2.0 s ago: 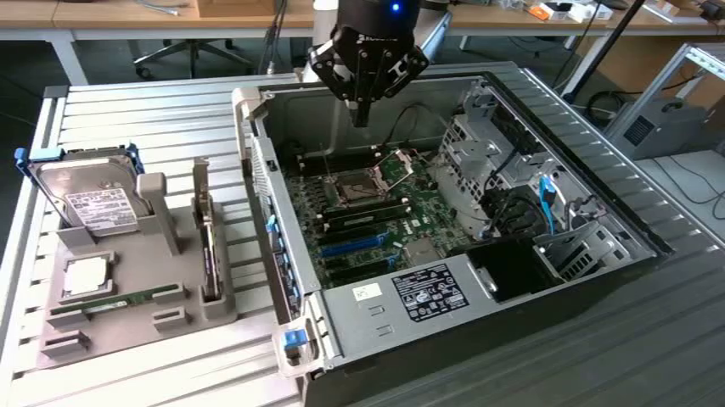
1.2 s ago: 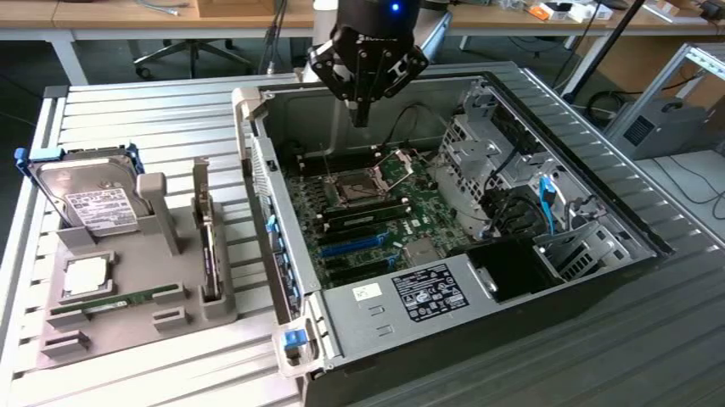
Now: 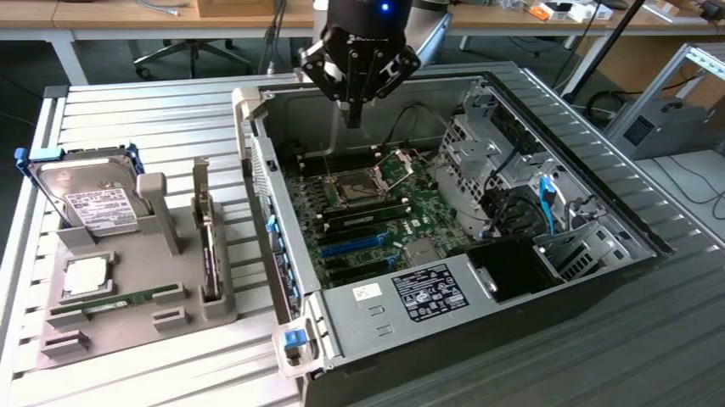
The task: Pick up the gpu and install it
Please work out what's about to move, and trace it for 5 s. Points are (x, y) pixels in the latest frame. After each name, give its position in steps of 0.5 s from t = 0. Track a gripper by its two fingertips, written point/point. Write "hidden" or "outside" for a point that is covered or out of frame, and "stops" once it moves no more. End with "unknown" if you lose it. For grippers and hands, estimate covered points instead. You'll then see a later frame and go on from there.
gripper: (351, 119)/(350, 119) (349, 119)/(349, 119) (348, 119)/(348, 119) (346, 119)/(346, 119) (341, 120)/(341, 120) (335, 120)/(335, 120) (329, 121)/(328, 121) (321, 122)/(321, 122) (315, 123)/(315, 123) (306, 124)/(306, 124) (298, 125)/(297, 125)

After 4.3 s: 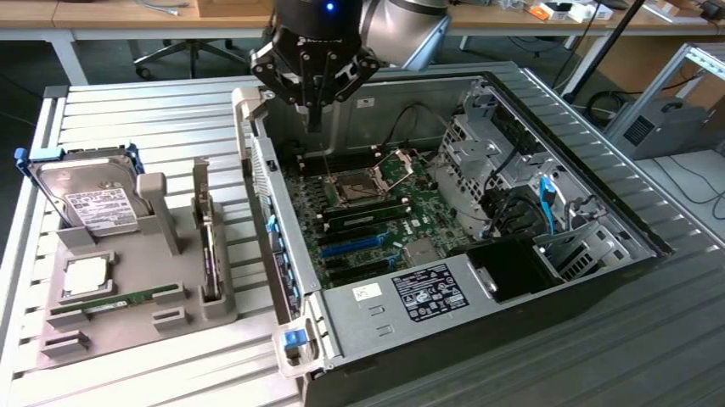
gripper: (311, 123)/(310, 123) (301, 124)/(300, 124) (293, 125)/(293, 125) (286, 126)/(285, 126) (280, 127)/(279, 127) (272, 128)/(271, 128) (260, 129)/(260, 129) (249, 130)/(248, 130) (236, 132)/(236, 132) (224, 133)/(224, 133) (207, 135)/(206, 135)

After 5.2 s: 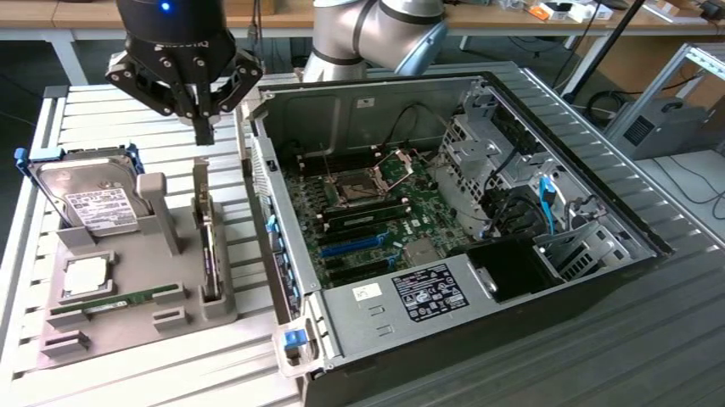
gripper: (200, 136)/(200, 136) (186, 138)/(185, 138) (174, 139)/(173, 139) (171, 139)/(170, 139) (171, 143)/(171, 143) (172, 153)/(172, 153) (173, 160)/(172, 160) stops

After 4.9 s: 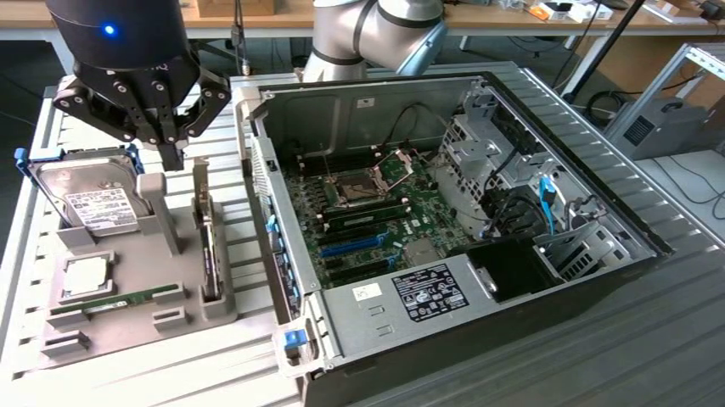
gripper: (174, 161)/(173, 161) (174, 161)/(173, 161) (187, 160)/(160, 162) (191, 159)/(155, 162) (192, 160)/(155, 163) (192, 163)/(156, 166) (194, 168)/(158, 172) (194, 169)/(159, 173) (195, 174)/(160, 177) (196, 178)/(162, 182) (198, 183)/(164, 187)

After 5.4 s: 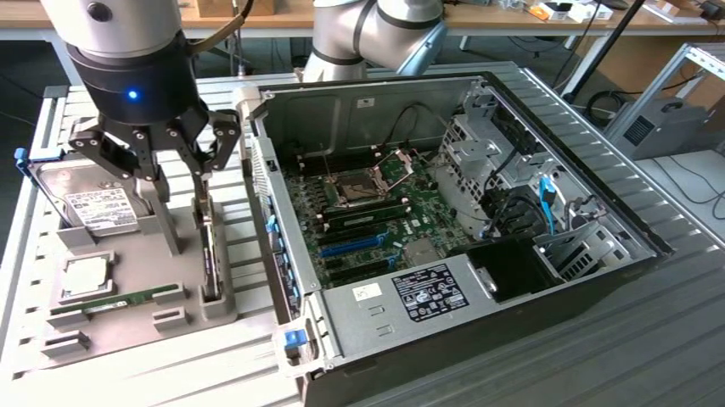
gripper: (199, 189)/(166, 193) (201, 195)/(168, 198) (202, 198)/(169, 202) (202, 199)/(170, 203) (203, 199)/(171, 202) (205, 198)/(173, 202) (206, 198)/(173, 202) (208, 198)/(171, 202) (212, 197)/(167, 203) stops

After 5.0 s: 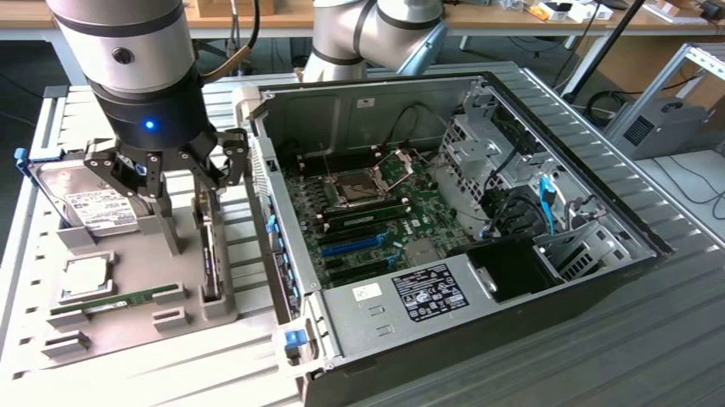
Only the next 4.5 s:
gripper: (213, 202)/(169, 208) (213, 203)/(169, 208) (213, 204)/(169, 209) (214, 206)/(170, 212) (215, 211)/(172, 216) (216, 216)/(174, 221) (217, 219)/(175, 225) stops

